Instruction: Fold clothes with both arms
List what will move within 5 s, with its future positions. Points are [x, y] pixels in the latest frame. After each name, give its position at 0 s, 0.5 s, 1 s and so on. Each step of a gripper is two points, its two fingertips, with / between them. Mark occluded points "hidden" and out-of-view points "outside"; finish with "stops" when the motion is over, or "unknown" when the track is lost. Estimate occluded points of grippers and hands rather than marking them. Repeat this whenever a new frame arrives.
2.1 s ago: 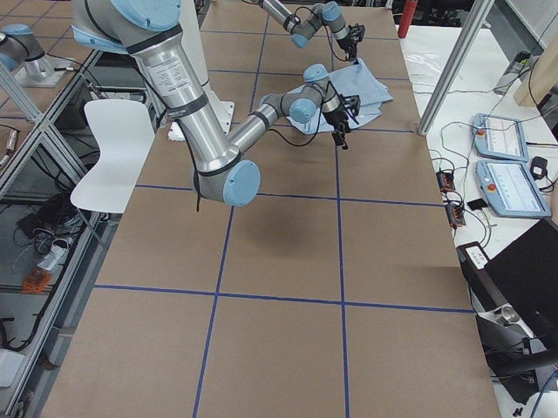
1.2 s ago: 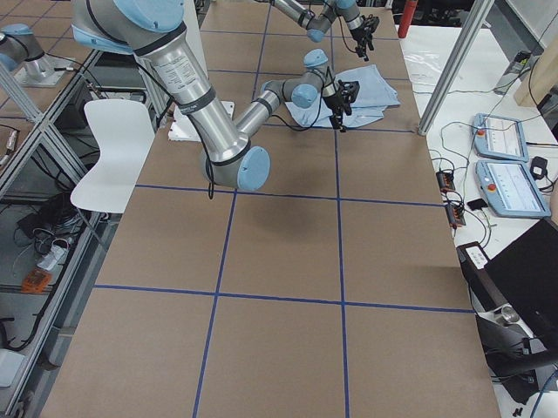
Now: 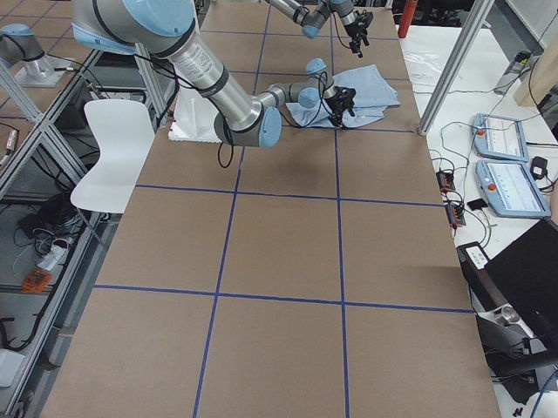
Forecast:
light blue shirt: [346, 98] [345, 98] [344, 98] [337, 112] [330, 127] stops
robot's right gripper: [353, 117]/[344, 129] [351, 120]/[348, 124] [348, 120]/[348, 121] [332, 128]/[332, 128] [313, 145]/[313, 146] [314, 147]/[314, 148] [318, 129]/[314, 139] [320, 115]/[316, 127] [321, 118]/[317, 127] [315, 127]/[313, 134] [311, 131]/[310, 137]

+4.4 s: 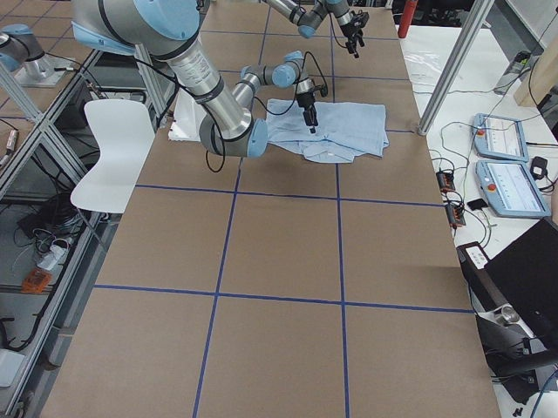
robot's left gripper: [363, 48]/[357, 59] [363, 48]/[357, 59] [363, 48]/[357, 59] [363, 48]/[357, 58] [363, 48]/[357, 58] [346, 49]/[340, 56] [311, 73]/[305, 77] [289, 93]/[285, 99] [281, 100]/[278, 106] stops
robot's right gripper: [316, 126]/[314, 133] [312, 131]/[310, 136] [311, 136]/[311, 139] [308, 154]/[309, 157] [306, 156]/[307, 161] [305, 137]/[305, 151] [303, 137]/[302, 155] stops

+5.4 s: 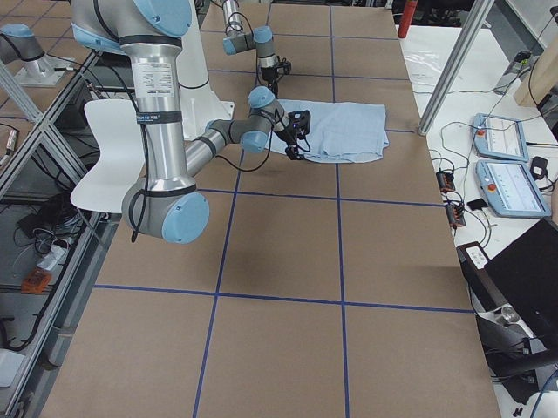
light blue shirt: [328, 131] [327, 130] [326, 130] [325, 130] [325, 130] [325, 130] [325, 130] [325, 130] [318, 127] [309, 123] [300, 119]
robot's left gripper: [277, 104]/[275, 107] [276, 104]/[276, 104] [275, 104]/[275, 104] [275, 104]/[275, 104] [275, 104]/[275, 104] [275, 103]/[275, 103] [275, 103]/[275, 103] [275, 102]/[275, 102] [275, 102]/[275, 102] [272, 92]/[272, 92] [262, 70]/[262, 70]
robot's right gripper: [302, 140]/[301, 159] [302, 139]/[298, 158] [292, 126]/[281, 141] [274, 127]/[261, 140] [270, 130]/[257, 142] [268, 130]/[256, 142] [269, 132]/[259, 142] [269, 134]/[262, 140] [268, 136]/[268, 136] [268, 126]/[268, 126] [257, 103]/[257, 103]

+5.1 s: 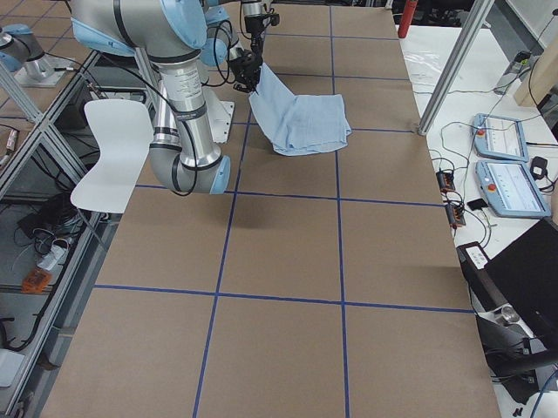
light blue shirt: [298, 118] [303, 119] [308, 121] [312, 122] [317, 122] [321, 121] stops
robot's left gripper: [260, 67]/[260, 67] [268, 67]/[268, 67] [295, 73]/[294, 73] [317, 84]/[317, 84] [330, 93]/[330, 93] [339, 89]/[339, 89] [342, 86]/[342, 90] [341, 82]/[338, 93] [337, 91]/[335, 102] [351, 93]/[350, 105] [365, 85]/[365, 96]
robot's right gripper: [257, 98]/[257, 98] [275, 94]/[275, 94] [299, 102]/[299, 102] [320, 111]/[320, 111] [330, 117]/[330, 117] [337, 117]/[337, 117] [344, 118]/[342, 122] [350, 113]/[343, 126] [351, 115]/[343, 129] [350, 115]/[343, 130] [346, 113]/[339, 128]

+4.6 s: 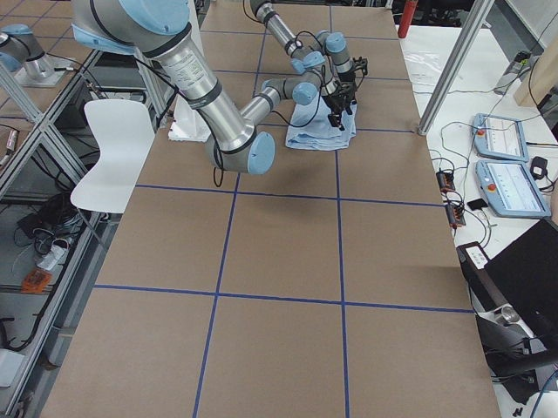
robot's left gripper: [354, 93]/[354, 104] [365, 84]/[365, 95] [360, 79]/[358, 88] [360, 77]/[358, 87] [360, 77]/[358, 87] [360, 77]/[358, 86] [359, 76]/[357, 86] [348, 61]/[343, 71] [341, 27]/[333, 36] [330, 7]/[323, 16] outside/[320, 5]
robot's right gripper: [350, 115]/[343, 130] [344, 112]/[337, 127] [315, 113]/[307, 127] [300, 122]/[293, 136] [301, 128]/[294, 142] [303, 127]/[296, 141] [304, 115]/[298, 129] [324, 122]/[321, 137] [340, 162]/[345, 181] [319, 222]/[328, 247] [295, 252]/[300, 279]

